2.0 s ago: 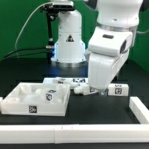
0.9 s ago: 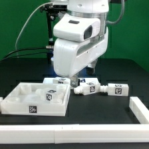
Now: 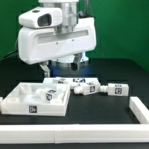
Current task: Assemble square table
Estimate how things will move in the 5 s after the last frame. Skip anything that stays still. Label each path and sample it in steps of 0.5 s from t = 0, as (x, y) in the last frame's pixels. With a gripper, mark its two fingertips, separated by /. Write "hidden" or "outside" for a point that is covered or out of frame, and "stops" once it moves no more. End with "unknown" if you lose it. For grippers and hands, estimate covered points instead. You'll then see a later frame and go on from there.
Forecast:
white square tabletop: (37, 99) (37, 99) (37, 99) (37, 99) (37, 99) (37, 99) (39, 100) (62, 105) (80, 107) (99, 109) (106, 112)
white table leg: (50, 94) (50, 94) (50, 94) (50, 94) (50, 94) (50, 94) (52, 95) (74, 99) (92, 103) (109, 106) (118, 109)
gripper: (51, 76)/(72, 71) (32, 78)/(58, 75) (25, 78)/(51, 76) (7, 88)/(31, 88) (3, 95)/(25, 96) (4, 98)/(21, 99) (13, 99)/(14, 99) (35, 103)/(37, 103) (42, 106)/(44, 106) (63, 112)/(65, 112) (72, 116)/(74, 116)

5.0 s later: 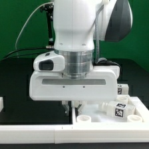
white table leg: (118, 109) (118, 109) (118, 109) (118, 109) (118, 109) (117, 110) (114, 112) (101, 96) (75, 89) (59, 85) (41, 85)
gripper: (72, 116)/(74, 116) (66, 114)/(83, 114) (85, 95)/(112, 94) (100, 100)/(123, 97) (100, 104)/(123, 100) (101, 111)/(122, 106) (107, 110)/(116, 108) (92, 92)/(102, 91) (85, 89)/(95, 88) (56, 81)/(66, 81) (40, 81)/(50, 81)

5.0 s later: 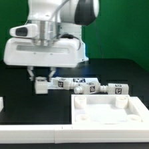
white table leg: (41, 85) (31, 88) (30, 90) (29, 92) stops
white table leg: (115, 89) (115, 89) (115, 89) (115, 89) (115, 89) (115, 89) (115, 89) (115, 89) (115, 89) (115, 90) (115, 86)
gripper: (40, 81)/(50, 81) (25, 85)/(34, 85) (24, 88)/(34, 88) (26, 84)/(46, 84) (42, 73)/(62, 73) (83, 82)/(99, 79) (95, 82)/(104, 78) (117, 87)/(116, 82) (118, 94)/(118, 88) (117, 93)/(118, 90) (112, 88)/(118, 87)

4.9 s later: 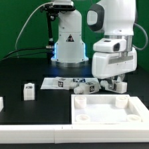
white table leg: (115, 86) (115, 86) (117, 86) (116, 86) (116, 86) (116, 86) (116, 86) (116, 86) (116, 86) (114, 83) (114, 76)
gripper: (113, 88)/(118, 87) (111, 88)/(118, 87) (111, 88)/(119, 87) (104, 85)/(124, 85) (106, 82)/(127, 84) (104, 86)/(125, 87) (103, 87)/(124, 88) (104, 86)/(124, 88) (105, 86)/(125, 89) (110, 86)/(119, 88) (109, 71)/(119, 71)

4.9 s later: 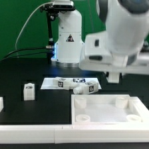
white table leg: (113, 77) (117, 71) (123, 66) (129, 65) (134, 69) (139, 77) (138, 89) (138, 96) (137, 102) (134, 104) (133, 104)
gripper: (109, 75)/(118, 76) (111, 70)/(121, 70) (120, 57)/(132, 57) (126, 58)/(138, 57) (128, 64)/(140, 63) (130, 68)/(142, 67) (132, 80)/(145, 79) (132, 88)/(144, 87) (132, 93)/(144, 93) (128, 95)/(140, 95) (120, 96)/(148, 95)

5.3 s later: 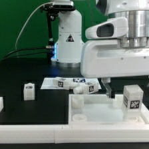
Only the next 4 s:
white square tabletop: (103, 111) (103, 111) (105, 111) stops
white table leg: (132, 105) (132, 105) (134, 105) (135, 105) (136, 105) (136, 105) (136, 105) (136, 105) (138, 105)
gripper: (115, 97)/(145, 95) (119, 97)/(142, 96) (124, 96)/(138, 97) (129, 95)/(139, 99) (130, 94)/(138, 98) (124, 88)/outside (120, 90)/outside (127, 93)/outside (134, 94)/(148, 95)

